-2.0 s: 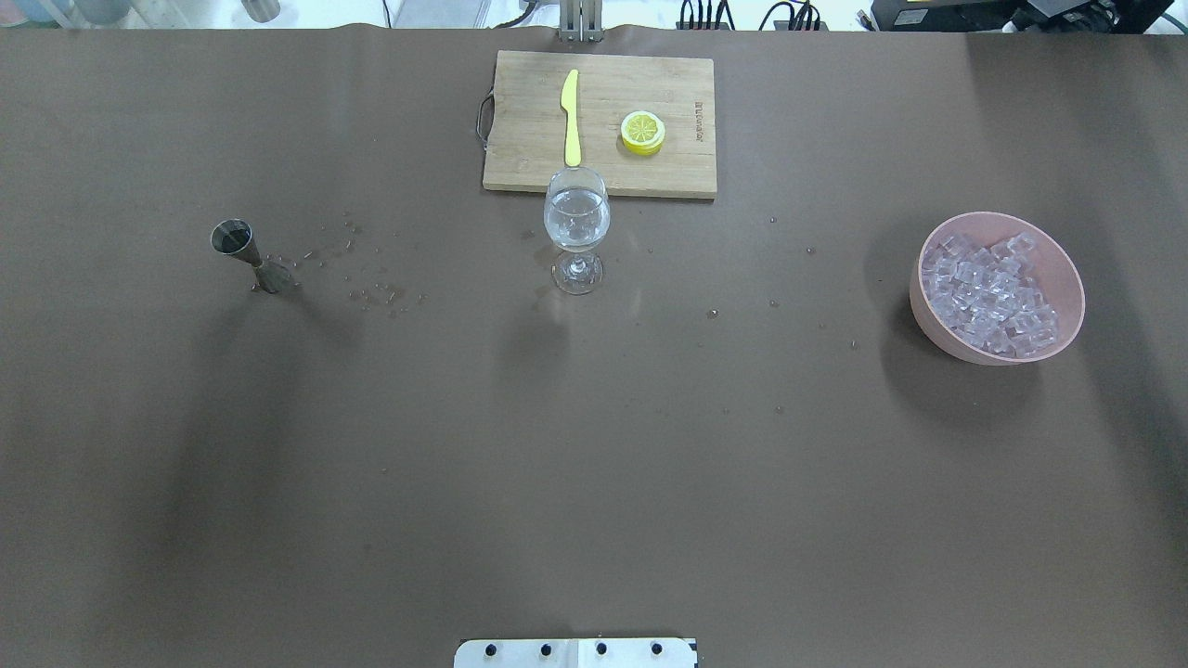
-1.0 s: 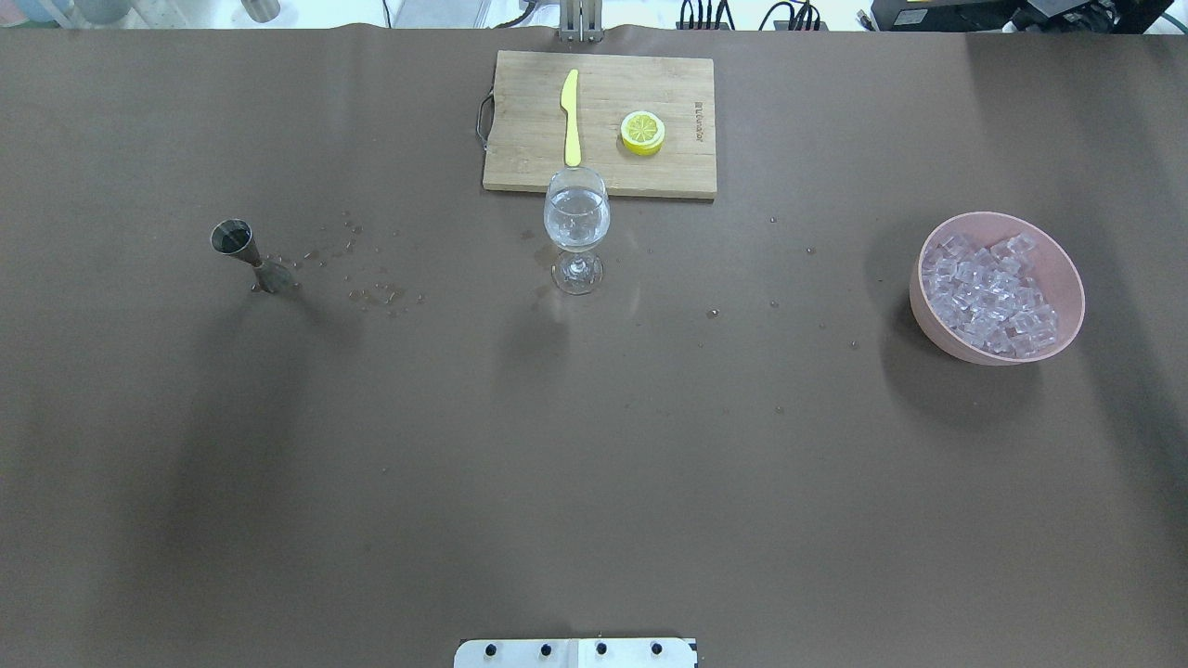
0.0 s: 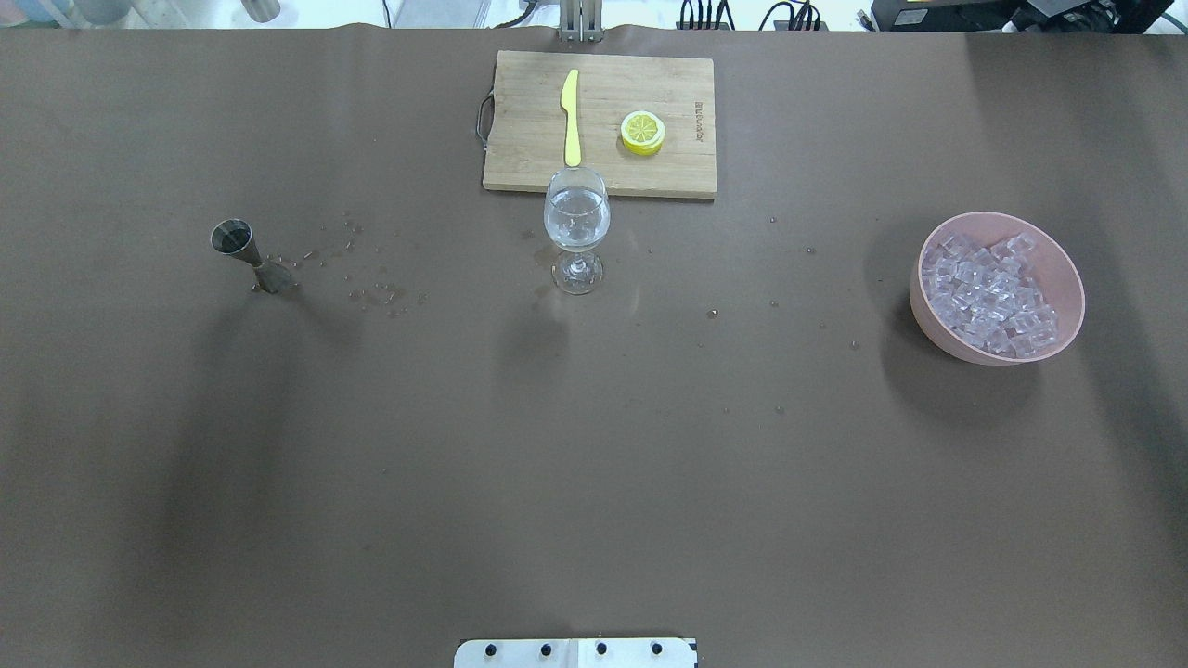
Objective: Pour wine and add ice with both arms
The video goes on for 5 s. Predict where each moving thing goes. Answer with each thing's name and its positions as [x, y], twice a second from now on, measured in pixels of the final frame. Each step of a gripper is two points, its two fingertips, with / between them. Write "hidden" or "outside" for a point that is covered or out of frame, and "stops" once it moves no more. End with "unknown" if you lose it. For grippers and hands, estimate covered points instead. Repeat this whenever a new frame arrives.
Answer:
robot's left gripper: outside outside outside outside outside/[64, 172] [130, 270]/[212, 240] [203, 313]/[280, 284] [217, 321]/[289, 291] [228, 316]/[296, 287] [219, 296]/[286, 267] [221, 276]/[286, 246]

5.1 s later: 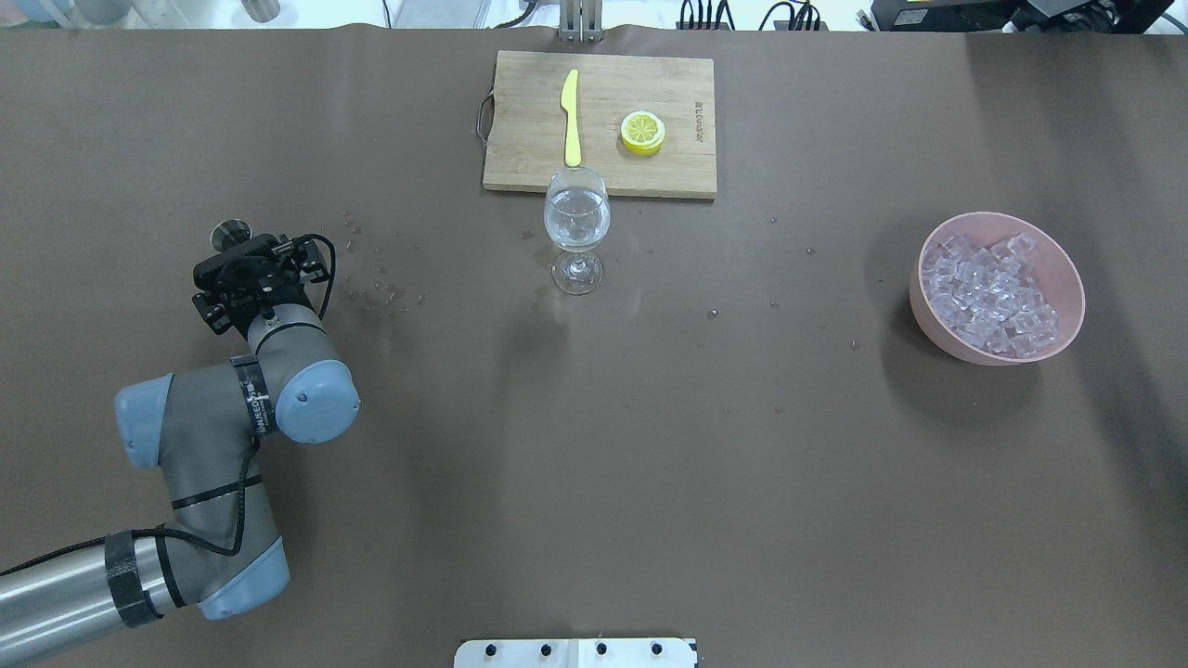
steel jigger: [252, 258] [250, 254] [243, 246] [197, 191] [222, 90] [289, 35] [378, 64] [475, 132] [516, 173] [533, 180] [551, 187]
robot's left gripper: [220, 275]/[285, 244] [215, 269]/[276, 239] [234, 250]/[255, 239] [195, 193]/[212, 182] [221, 92]/[241, 82] [298, 13]/[322, 7] [394, 37]/[419, 39] [482, 144]/[503, 151] [520, 201]/[540, 211] [524, 219]/[544, 230] [546, 213]/[566, 223]

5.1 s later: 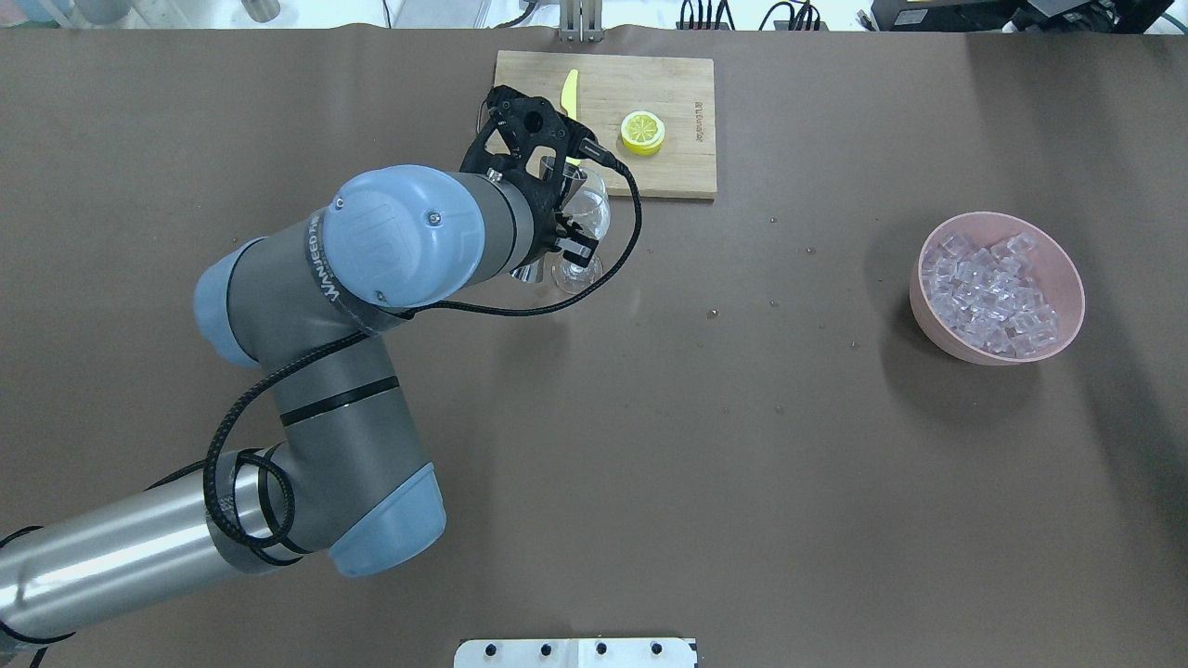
steel jigger: [553, 187] [555, 180] hidden hidden hidden hidden hidden hidden hidden hidden [199, 126]
robot's left gripper: [547, 212]/[567, 223] [538, 202]/[557, 214] [515, 202]/[533, 216] [499, 205]/[517, 221] [494, 202]/[510, 220] [491, 189]/[506, 209] [469, 172]/[482, 194] [482, 158]/[497, 179] [448, 152]/[469, 169] [387, 119]/[410, 128] [275, 113]/[299, 116]

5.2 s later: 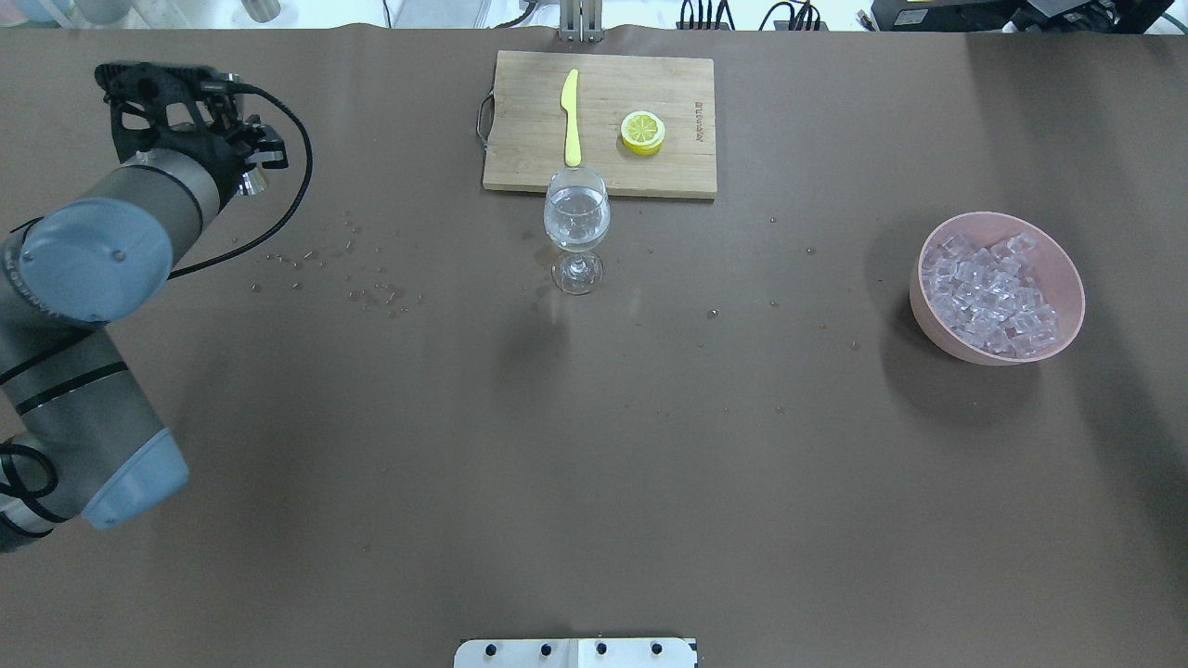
steel jigger: [199, 126] [160, 147] [121, 167] [98, 187] [117, 206] [142, 223] [175, 236] [193, 243] [204, 249] stops
robot's left gripper: [239, 123]/[262, 124] [159, 148]/[180, 147] [110, 170]/[130, 168] [77, 175]/[97, 172] [75, 183]/[95, 179] [155, 211]/[174, 207] [190, 221]/[210, 218] [191, 222]/[210, 219] [170, 229]/[223, 221] [161, 233]/[232, 224] [151, 233]/[223, 225]
robot's right gripper: outside outside [1167, 221]/outside [1077, 247]/[1154, 235] [1065, 252]/[1142, 240] stops

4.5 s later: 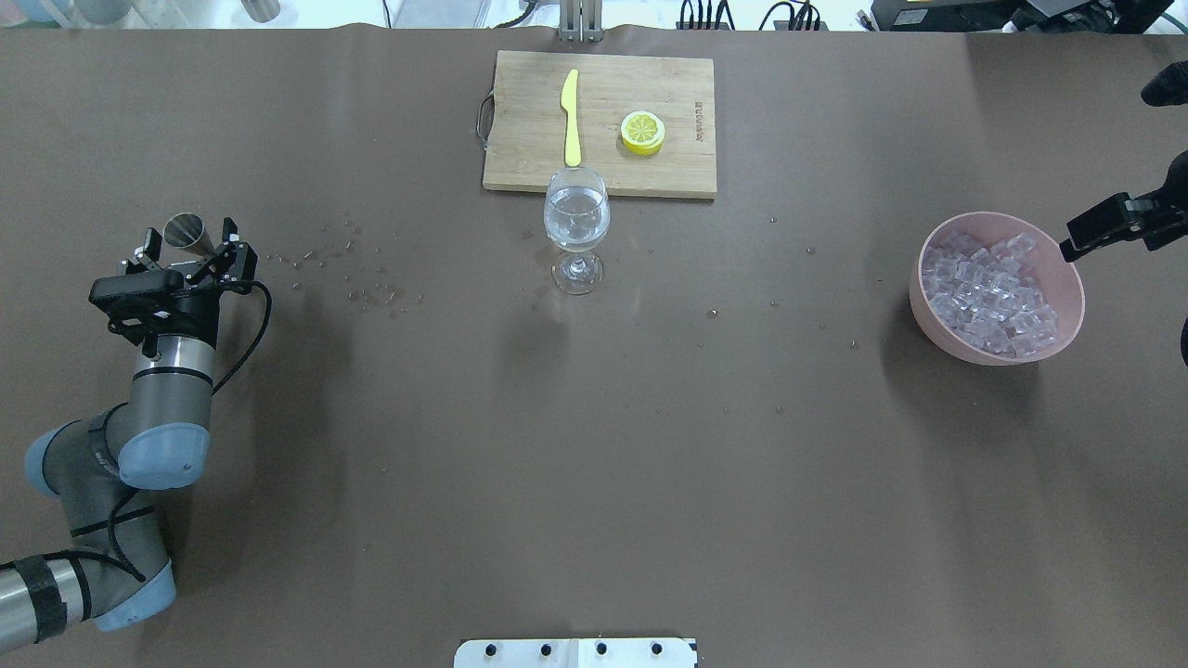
robot's left gripper: [161, 233]/[232, 224] [151, 233]/[222, 225] [134, 234]/[207, 225] [142, 230]/[214, 222] [109, 238]/[195, 235] [67, 219]/[161, 231] [14, 130]/[113, 148] outside/[78, 108] outside/[72, 97] outside/[74, 92] outside/[69, 80]
robot's right gripper: [1067, 254]/[1145, 242] [1068, 254]/[1146, 243] [1071, 255]/[1150, 243] [1073, 255]/[1151, 243] [1068, 257]/[1146, 245] [1054, 265]/[1130, 250] [1010, 281]/[1084, 260] [945, 270]/[1008, 242] [959, 271]/[1021, 243] [977, 279]/[1036, 255] [986, 281]/[1018, 269]

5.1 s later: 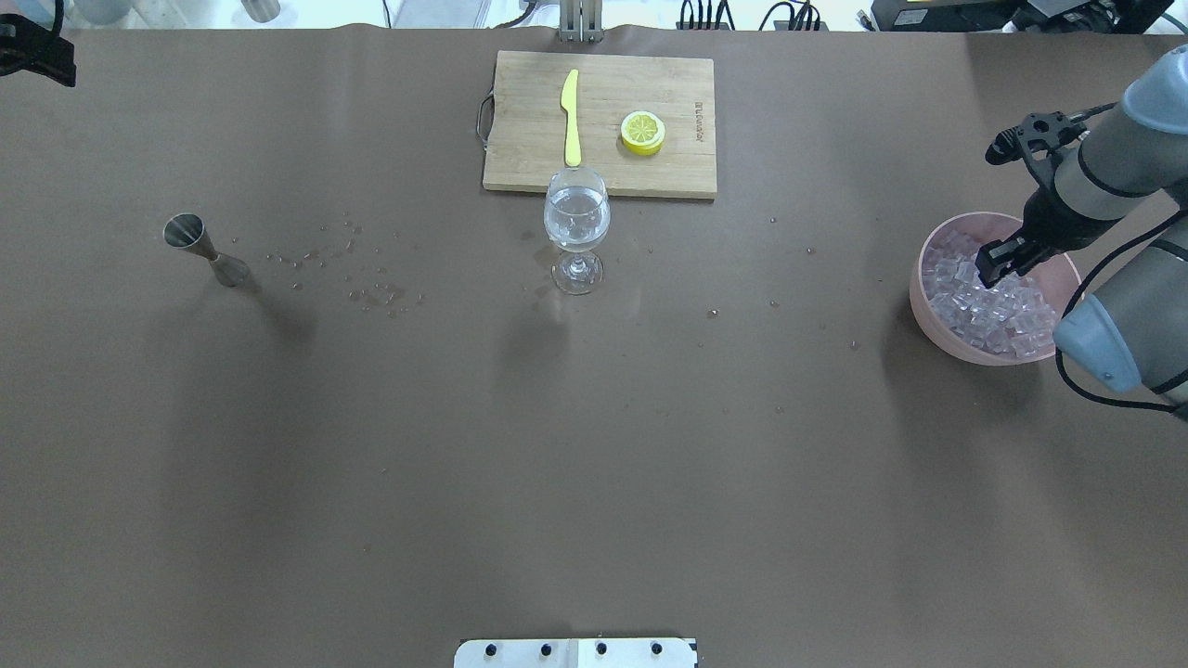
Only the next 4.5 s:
clear ice cube: [991, 295] [991, 295] [991, 295] [991, 295] [994, 287] [974, 254] [911, 192] [836, 159] [735, 133] [657, 126]
robot's left gripper: outside/[69, 80] outside/[70, 78] outside/[71, 78] outside/[71, 77] outside/[72, 78] outside/[67, 74] outside/[52, 68] outside outside outside
robot's right gripper: [986, 281]/[1018, 269] [987, 284]/[1021, 271] [984, 290]/[1018, 276] [986, 294]/[1020, 281] [992, 293]/[1014, 284] [987, 244]/[1010, 237] [925, 180]/[950, 175] [824, 161]/[848, 161] [726, 135]/[750, 138] [625, 126]/[651, 130]

